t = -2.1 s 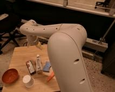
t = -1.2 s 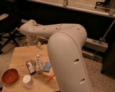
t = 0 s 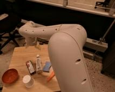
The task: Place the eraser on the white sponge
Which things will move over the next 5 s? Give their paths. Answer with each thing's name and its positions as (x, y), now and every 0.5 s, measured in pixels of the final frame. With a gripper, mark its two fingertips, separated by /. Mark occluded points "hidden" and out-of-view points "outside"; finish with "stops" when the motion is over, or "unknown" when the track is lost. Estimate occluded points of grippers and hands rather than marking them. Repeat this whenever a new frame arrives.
black eraser with white label: (31, 67) (31, 67) (31, 67) (31, 67) (31, 67) (31, 67) (31, 67) (31, 67) (31, 68) (30, 64) (32, 56)
robot's right gripper: (39, 50)/(26, 49) (33, 53)/(19, 55) (32, 57)/(19, 61) (31, 58)/(18, 64) (30, 59)/(18, 64) (31, 60)/(19, 66) (32, 62)/(21, 68) (33, 63)/(22, 69) (31, 65)/(25, 69) (27, 64)/(26, 65) (28, 54)/(27, 54)

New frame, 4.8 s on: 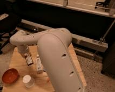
black eraser with white label: (28, 58) (37, 53) (45, 56) (45, 62) (45, 64) (45, 66) (46, 67) (48, 67) stops
white plastic bottle: (39, 64) (39, 64) (39, 64) (39, 64) (39, 64) (39, 64) (39, 64) (39, 64) (38, 64) (37, 64) (36, 64)
robot's right gripper: (25, 58)/(24, 58) (34, 49)/(33, 50) (42, 53)/(41, 53) (42, 59)/(41, 59) (42, 62)/(41, 62) (42, 63)/(41, 64) (43, 64)/(43, 64) (48, 63)/(42, 65) (51, 63)/(39, 64) stops

